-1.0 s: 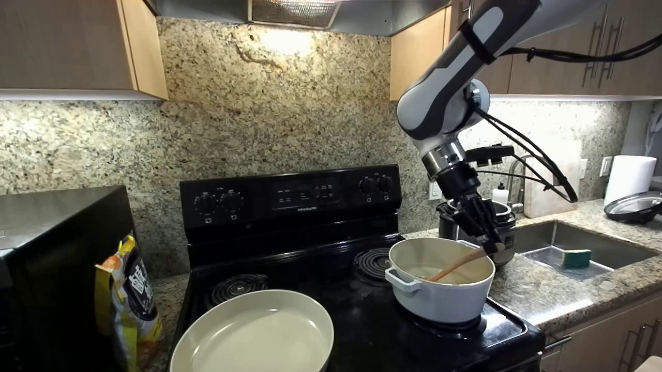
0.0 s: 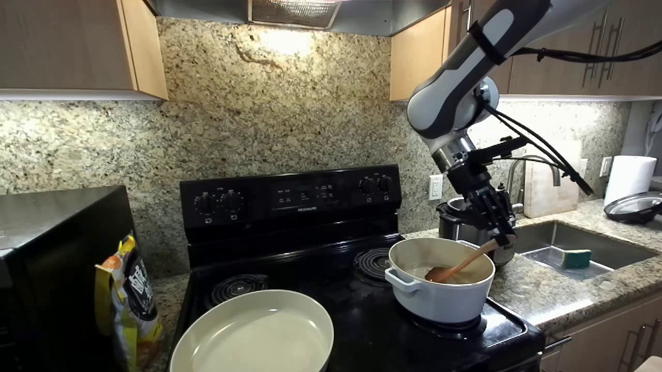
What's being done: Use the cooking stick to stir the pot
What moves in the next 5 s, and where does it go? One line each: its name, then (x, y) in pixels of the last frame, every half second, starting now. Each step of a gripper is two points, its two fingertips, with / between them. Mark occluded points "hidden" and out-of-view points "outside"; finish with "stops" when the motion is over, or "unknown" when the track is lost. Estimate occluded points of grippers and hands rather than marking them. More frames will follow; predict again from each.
wooden cooking spoon: (465, 260) (472, 263) (464, 265) (449, 266) (457, 270) (466, 273) (469, 276) (455, 278) stops
gripper: (513, 241)/(506, 245) (523, 234)/(518, 239) (508, 241)/(503, 246) (489, 251)/(482, 256) (500, 260)/(493, 265) (525, 264)/(518, 270) (512, 266)/(506, 272) (497, 273)/(490, 278) (498, 281)/(491, 285) (498, 284)/(491, 288) (499, 278)/(478, 288)

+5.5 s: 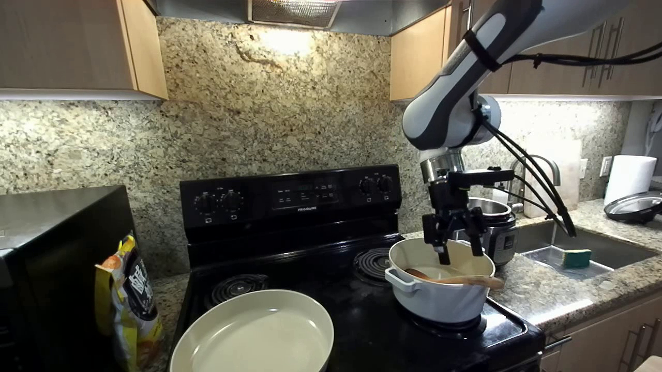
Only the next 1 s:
gripper: (478, 257)/(447, 265) (472, 236)/(440, 242) (473, 226)/(442, 232)

